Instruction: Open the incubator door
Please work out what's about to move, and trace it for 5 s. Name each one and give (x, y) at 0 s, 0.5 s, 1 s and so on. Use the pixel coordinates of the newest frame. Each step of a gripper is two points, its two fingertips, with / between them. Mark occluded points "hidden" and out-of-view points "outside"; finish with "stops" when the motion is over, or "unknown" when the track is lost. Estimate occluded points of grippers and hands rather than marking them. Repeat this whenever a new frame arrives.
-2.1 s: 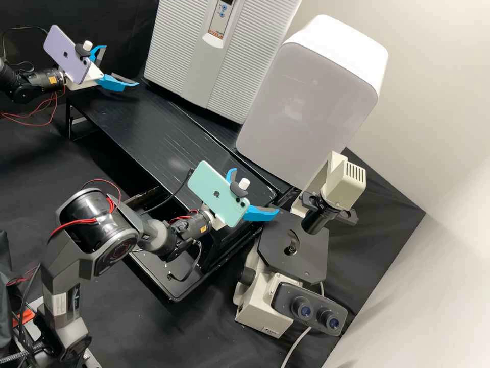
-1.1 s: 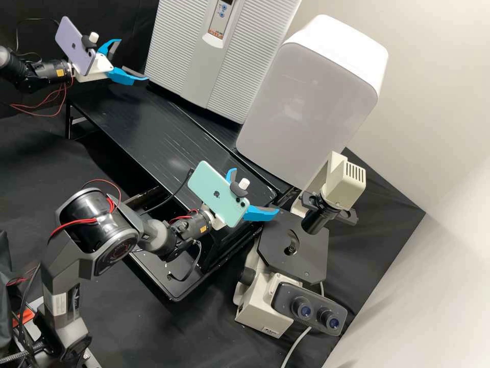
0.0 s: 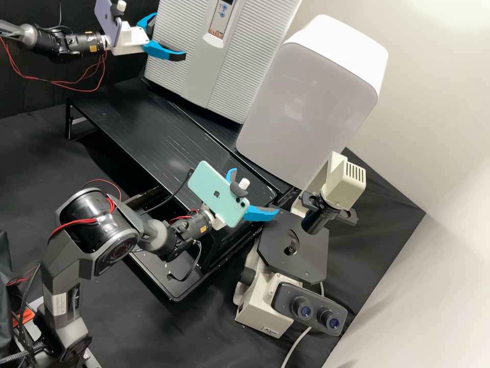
left gripper: (185, 56)/(158, 13) (188, 51)/(160, 10) (185, 35)/(159, 0) (185, 35)/(159, 0) (186, 35)/(160, 0) (186, 36)/(160, 0) (186, 36)/(160, 1) (186, 37)/(160, 1) (185, 37)/(160, 1) (185, 32)/(161, 1) (183, 27)/(163, 2)

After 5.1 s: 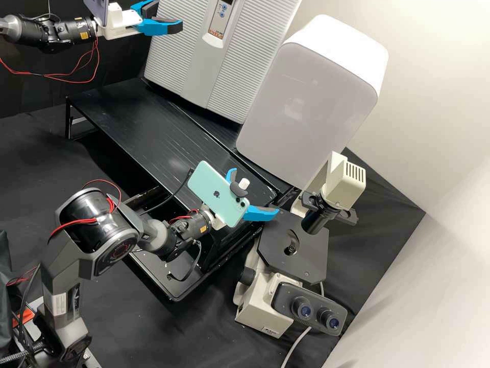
left gripper: (183, 25)/(163, 2) (180, 20)/(164, 3) (176, 16)/(165, 4) (174, 17)/(163, 5) (172, 17)/(161, 5) (167, 25)/(159, 13) (162, 33)/(156, 23) (157, 42)/(153, 33) (149, 51)/(147, 45) (141, 57)/(141, 54) (137, 58)/(136, 55)

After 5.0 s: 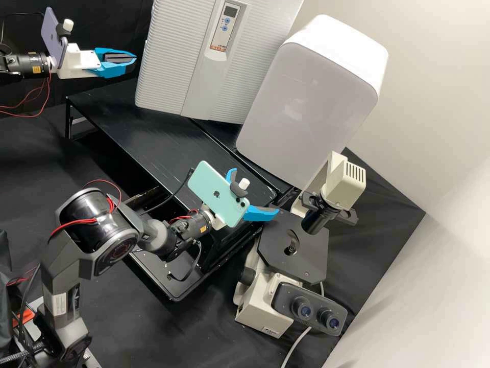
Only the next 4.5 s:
white ribbed incubator door: (212, 57) (212, 57) (212, 57) (218, 61) (228, 69) (235, 73) (240, 76) stops
left gripper: (137, 58)/(136, 55) (134, 52)/(134, 49) (145, 47)/(143, 43) (156, 58)/(155, 54) (169, 81)/(167, 77) (177, 90)/(176, 87) (183, 91)/(182, 88) (181, 94)/(180, 82) (155, 78)/(145, 59) (140, 69)/(123, 44)

